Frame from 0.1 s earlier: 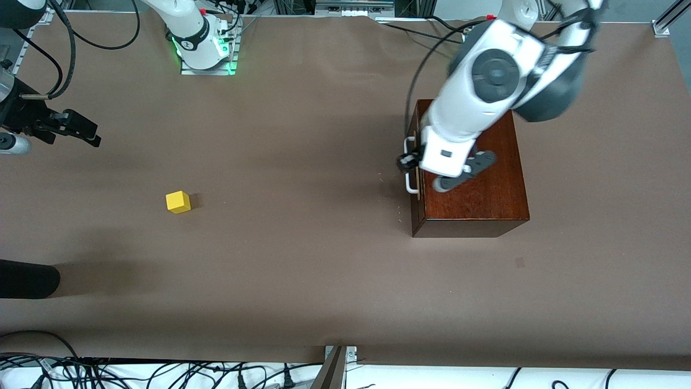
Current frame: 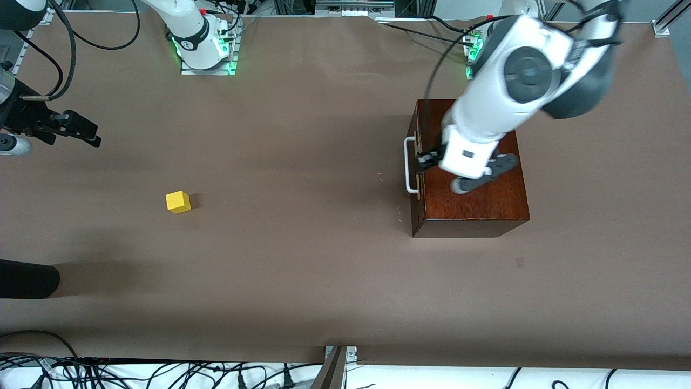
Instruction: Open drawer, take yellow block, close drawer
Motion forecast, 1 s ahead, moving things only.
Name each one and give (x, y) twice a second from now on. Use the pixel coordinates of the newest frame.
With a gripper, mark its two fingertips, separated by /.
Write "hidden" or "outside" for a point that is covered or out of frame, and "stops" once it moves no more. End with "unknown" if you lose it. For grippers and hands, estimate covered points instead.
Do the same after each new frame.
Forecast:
robot's left gripper: (417, 168)/(441, 156) (510, 149)/(550, 143) (562, 139)/(606, 140)

